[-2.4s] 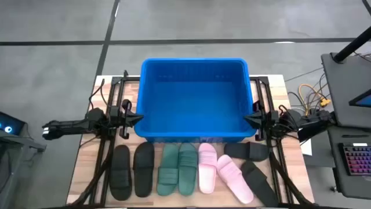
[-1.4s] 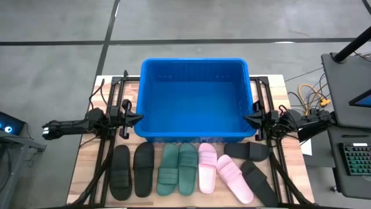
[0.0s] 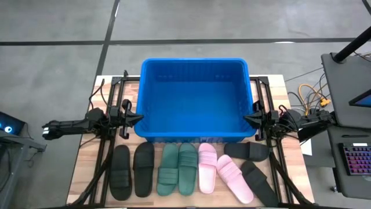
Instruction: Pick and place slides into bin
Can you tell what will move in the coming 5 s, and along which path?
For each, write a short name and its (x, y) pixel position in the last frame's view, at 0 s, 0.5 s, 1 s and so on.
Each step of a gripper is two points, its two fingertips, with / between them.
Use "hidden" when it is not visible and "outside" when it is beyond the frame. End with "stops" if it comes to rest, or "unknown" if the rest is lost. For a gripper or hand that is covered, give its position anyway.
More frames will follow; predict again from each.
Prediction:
robot's left gripper: (145, 118)/(145, 118) (145, 118)/(145, 118) (145, 118)/(145, 118) (145, 118)/(145, 118) (144, 117)/(144, 117) (132, 108)/(132, 108) (128, 100)/(128, 100) (130, 94)/(128, 100) (132, 95)/(129, 100) (137, 93)/(133, 98) (147, 95)/(144, 100)
robot's right gripper: (243, 117)/(243, 117) (243, 117)/(243, 117) (243, 117)/(243, 117) (243, 116)/(243, 116) (249, 113)/(249, 113) (257, 108)/(257, 108) (265, 99)/(264, 98) (259, 108)/(255, 103) (253, 112)/(251, 107) (257, 118)/(253, 114) (258, 114)/(255, 111)

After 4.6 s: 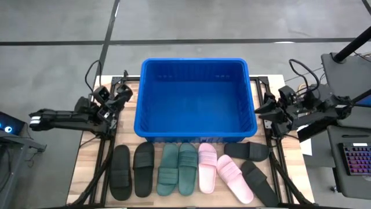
robot's left gripper: (139, 94)/(135, 99) (146, 94)/(143, 100) (149, 95)/(146, 101) (150, 98)/(147, 104) (153, 101)/(150, 106) stops
robot's right gripper: (257, 118)/(254, 113) (255, 115)/(252, 113) (237, 120)/(237, 119) (228, 132)/(229, 129) (235, 146)/(239, 144) (236, 152)/(241, 151) (234, 157)/(239, 154) (237, 160)/(239, 155) (245, 160)/(245, 153) (248, 157)/(253, 150) (242, 158)/(250, 157)

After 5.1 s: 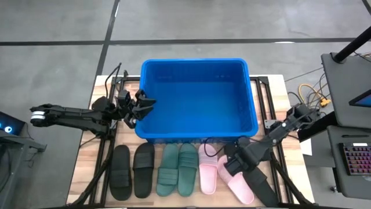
black slide sandal: (246, 151) (246, 152) (247, 152) (247, 152) (248, 152) (247, 152) (244, 152) (240, 156) (234, 157) (225, 159) (223, 158)
robot's right gripper: (243, 159)/(252, 158) (246, 158)/(254, 158) (250, 154)/(257, 155) (253, 154)/(258, 154) (256, 154)/(256, 154) (256, 154)/(256, 154) (250, 151)/(250, 151) (241, 153)/(241, 153) (237, 151)/(237, 151) (223, 151)/(223, 151) (222, 151)/(222, 151)

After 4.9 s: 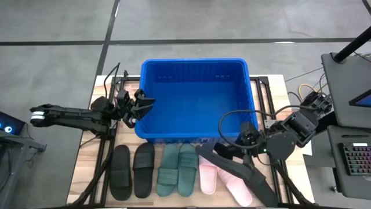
black slide sandal: (224, 160) (220, 150) (217, 140) (214, 128) (212, 111) (217, 93) (224, 84) (225, 87) (225, 90) (226, 92) (228, 94)
robot's left gripper: (154, 100)/(151, 106) (154, 100)/(151, 106) (154, 100)/(151, 106) (154, 100)/(151, 106) (154, 100)/(151, 106) (153, 99)/(151, 105) (153, 95)/(152, 100) (152, 91)/(151, 96) stops
robot's right gripper: (222, 151)/(222, 151) (222, 149)/(222, 149) (218, 132)/(218, 132) (214, 118)/(214, 118) (216, 99)/(216, 99) (223, 84)/(223, 84) (227, 70)/(227, 70) (228, 76)/(228, 76) (226, 85)/(226, 85) (225, 82)/(225, 82) (226, 87)/(226, 87)

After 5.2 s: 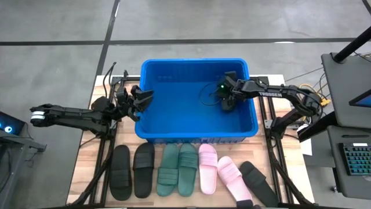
robot's right gripper: (226, 86)/(226, 86) (228, 87)/(228, 87) (227, 87)/(227, 87) (226, 87)/(226, 83) (227, 89)/(227, 84) (225, 88)/(226, 84) (213, 76)/(215, 72) (219, 78)/(221, 73) (223, 98)/(223, 93) (237, 127)/(237, 122) (246, 139)/(248, 135)

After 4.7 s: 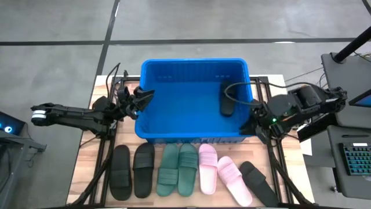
robot's left gripper: (154, 91)/(152, 95) (155, 92)/(154, 96) (156, 92)/(155, 96) (157, 92)/(155, 96) (157, 92)/(155, 96) (157, 92)/(155, 96) (157, 93)/(155, 96) (158, 93)/(156, 97) (160, 94)/(159, 98) (163, 96)/(162, 99) (163, 96)/(162, 99)
robot's right gripper: (239, 134)/(239, 130) (251, 143)/(254, 141) (263, 164)/(267, 162) (266, 177)/(272, 176) (263, 177)/(268, 174) (258, 183)/(257, 177) (258, 184)/(255, 178) (260, 192)/(258, 187) (260, 186)/(258, 181) stops

